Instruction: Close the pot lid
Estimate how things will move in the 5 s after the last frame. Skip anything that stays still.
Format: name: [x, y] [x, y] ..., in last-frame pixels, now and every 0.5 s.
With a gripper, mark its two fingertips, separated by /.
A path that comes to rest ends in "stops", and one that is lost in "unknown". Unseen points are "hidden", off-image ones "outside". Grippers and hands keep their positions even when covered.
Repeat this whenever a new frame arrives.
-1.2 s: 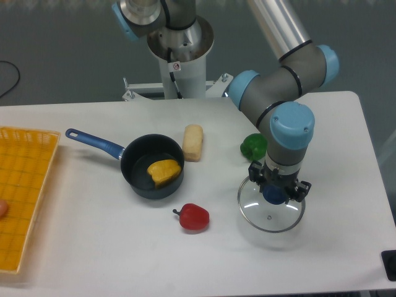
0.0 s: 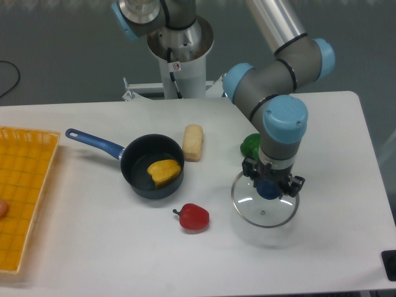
glass pot lid with blue knob: [265, 198] [243, 192] [219, 186] [190, 180] [167, 172] [159, 168] [155, 165] [152, 162] stops
gripper: [278, 194]/[263, 187] [257, 191]/[242, 184] [233, 182]/[218, 174] [197, 180]/[182, 172] [177, 171]/[163, 163] [165, 169]/[152, 161] [164, 163]/[152, 154] [160, 161]/[148, 152] [156, 160]/[144, 151] stops

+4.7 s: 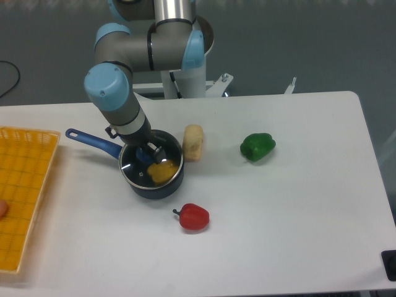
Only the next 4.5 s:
gripper: [157, 159]/[145, 150] [156, 159]/[145, 150] [156, 160]/[144, 150] [157, 160]/[146, 151] [156, 160]/[144, 151] [158, 159]/[146, 150] [161, 163]/[141, 147] [161, 167]/[138, 149] [183, 176]/[154, 160] [227, 173]/[196, 158]

